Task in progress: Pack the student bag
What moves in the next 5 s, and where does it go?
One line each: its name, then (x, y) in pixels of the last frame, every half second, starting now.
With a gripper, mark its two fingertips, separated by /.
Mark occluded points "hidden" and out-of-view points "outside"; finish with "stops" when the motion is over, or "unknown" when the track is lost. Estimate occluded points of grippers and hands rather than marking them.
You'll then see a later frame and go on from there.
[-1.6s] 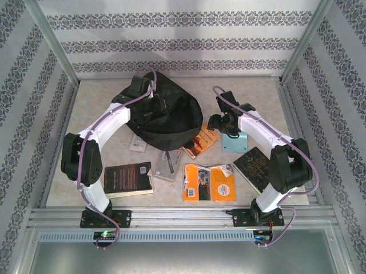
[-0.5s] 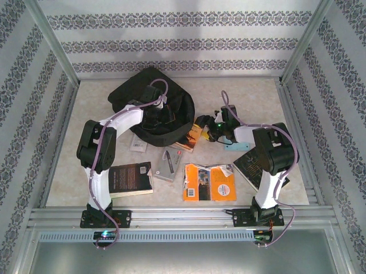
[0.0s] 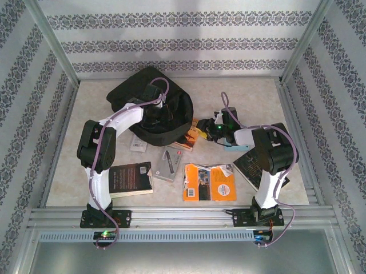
black backpack: (152, 106) (147, 104) (142, 102) (139, 101) (137, 101) (135, 100) (135, 100) (135, 100) (134, 100) (133, 100) (137, 103)
small orange paperback book: (186, 134) (187, 134) (187, 134) (188, 133) (190, 131) (192, 130) (194, 130) (197, 130) (198, 130) (198, 130) (196, 123)
robot's left gripper: (170, 119)/(170, 118) (148, 105)/(157, 104) (185, 118)/(198, 120) (176, 129)/(189, 131) (175, 132)/(186, 132) (182, 131)/(184, 130) (182, 131)/(187, 131) (155, 102)/(170, 105) (142, 115)/(160, 119) (155, 123)/(163, 125) (160, 115)/(161, 115)
robot's right gripper: (195, 127)/(199, 132) (200, 133)/(205, 137) (202, 130)/(207, 134) (199, 134)/(204, 138) (195, 134)/(201, 139) (192, 129)/(196, 134) (198, 131)/(199, 133) stops

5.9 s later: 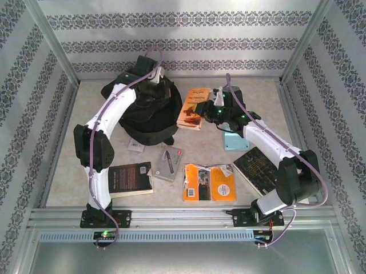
black backpack: (146, 108) (156, 110) (153, 111) (153, 111) (160, 104) (163, 105) (163, 103) (158, 101) (154, 97) (143, 90) (130, 89)
small orange paperback book: (193, 108) (178, 103) (178, 100) (176, 99) (177, 111) (171, 100) (164, 95) (149, 95) hidden (121, 86) (116, 89)
robot's left gripper: (168, 96)/(168, 96) (167, 89)/(170, 88) (157, 102)/(171, 103) (160, 103)/(161, 103) (158, 83)/(158, 83) (163, 87)/(164, 87) (164, 79)/(165, 79) (155, 74)/(155, 74) (147, 74)/(147, 74) (137, 63)/(137, 62) (114, 63)/(114, 63)
robot's right gripper: (194, 110)/(196, 112) (178, 104)/(180, 106) (176, 100)/(177, 102) (175, 99)/(177, 102) (177, 112)/(179, 114) (170, 99)/(171, 101) (153, 89)/(158, 96) (149, 90)/(157, 99) (164, 87)/(173, 91) (171, 107)/(183, 109) (168, 121)/(183, 120)

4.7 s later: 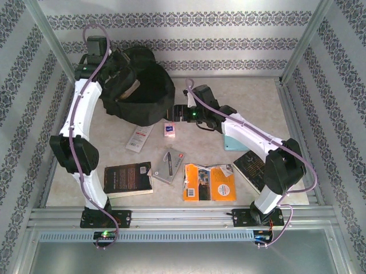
black backpack: (136, 87) (127, 90) (121, 95) (121, 96) (124, 98) (137, 107) (138, 106) (139, 106) (137, 101) (137, 97) (137, 95)
small orange paperback book: (121, 86) (113, 91) (107, 96) (107, 97) (109, 98) hidden hidden hidden hidden hidden hidden
small pink packet: (170, 130) (170, 130) (170, 130) (170, 130) hidden (208, 103) (182, 101) (155, 100) (139, 105) (138, 104) hidden
robot's left gripper: (125, 60)/(126, 59) (109, 64)/(109, 64) (106, 67)/(107, 66) (108, 67)/(108, 67) (111, 68)/(112, 67) (136, 82)/(136, 82) (143, 85)/(144, 84) (143, 82)/(144, 82) (134, 75)/(135, 75) (130, 67)/(130, 66) (136, 74)/(143, 68)
robot's right gripper: (170, 113)/(184, 114) (165, 125)/(181, 124) (161, 129)/(177, 127) (168, 132)/(177, 131) (185, 121)/(194, 122) (203, 109)/(212, 111) (176, 99)/(184, 103) (149, 97)/(158, 101) (136, 99)/(148, 104) (151, 98)/(164, 99) (167, 118)/(180, 118)

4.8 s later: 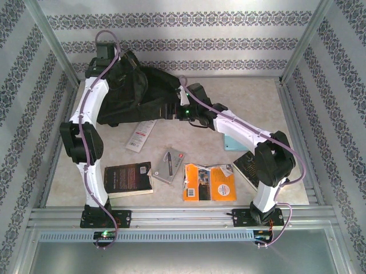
long white package with barcode: (142, 133) (142, 133) (142, 133) (146, 133) (163, 135) (165, 135) (165, 135) (164, 135) (164, 135) (167, 132) (180, 123)
robot's left gripper: (133, 66)/(133, 65) (134, 98)/(145, 92) (139, 131)/(150, 127) (146, 131)/(157, 129) (166, 133)/(177, 132) (163, 133)/(173, 129) (155, 141)/(163, 137) (156, 142)/(160, 139) (157, 142)/(159, 140) (158, 139)/(162, 136) (155, 129)/(163, 122)
robot's right gripper: (162, 112)/(175, 113) (174, 121)/(187, 121) (178, 126)/(191, 127) (180, 128)/(193, 129) (184, 125)/(197, 127) (181, 123)/(191, 126) (169, 130)/(177, 132) (167, 133)/(175, 135) (166, 134)/(171, 136) (172, 132)/(172, 132) (184, 124)/(184, 124)

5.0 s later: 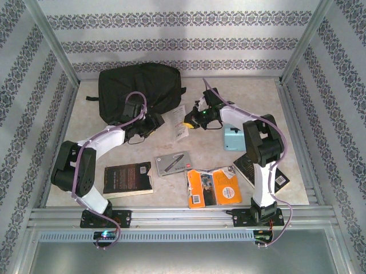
black backpack: (138, 92) (138, 92) (138, 92) (138, 92) (138, 92) (138, 92) (138, 92) (138, 92) (138, 92) (140, 93) (150, 99)
long white package with barcode: (180, 123) (175, 118) (175, 114) (176, 110) (177, 109) (179, 111) (182, 114) (187, 119) (192, 123) (198, 125) (200, 117)
robot's left gripper: (155, 129)/(163, 123) (163, 123)/(171, 116) (170, 109)/(171, 109) (172, 107)/(172, 106) (172, 107)/(172, 106) (172, 108)/(172, 107) (169, 107)/(173, 102) (160, 80)/(173, 80) (167, 82)/(180, 84) (173, 83)/(173, 83) (173, 77)/(174, 77)
robot's right gripper: (184, 124)/(184, 124) (181, 118)/(181, 119) (180, 116)/(180, 116) (178, 111)/(180, 114) (178, 107)/(180, 111) (181, 108)/(181, 111) (191, 113)/(191, 113) (201, 122)/(201, 122) (200, 126)/(200, 126) (200, 127)/(200, 127) (204, 116)/(204, 116)

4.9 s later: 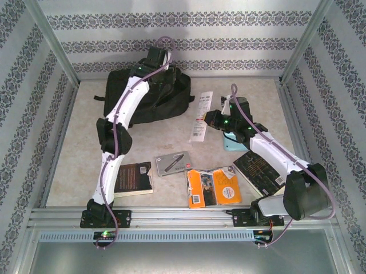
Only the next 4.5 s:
black backpack: (146, 95) (166, 114) (162, 117) (162, 117) (157, 114) (151, 111) stops
long white package with barcode: (201, 117) (196, 117) (184, 120) (176, 110) (166, 109) (158, 110) (158, 109) (157, 108) hidden hidden
robot's left gripper: (172, 78)/(172, 78) (169, 96)/(169, 96) (164, 98)/(165, 98) (166, 98)/(166, 98) (167, 95)/(167, 95) (155, 89)/(155, 89) (156, 97)/(157, 97) (157, 105)/(166, 102) (145, 133)/(157, 128) (156, 147)/(167, 143)
robot's right gripper: (205, 117)/(205, 117) (201, 115)/(201, 115) (189, 118)/(189, 118) (183, 102)/(183, 102) (170, 109)/(170, 109) (160, 102)/(167, 112) (173, 100)/(184, 106) (193, 128)/(207, 130) (183, 150)/(197, 149) (175, 171)/(184, 168)

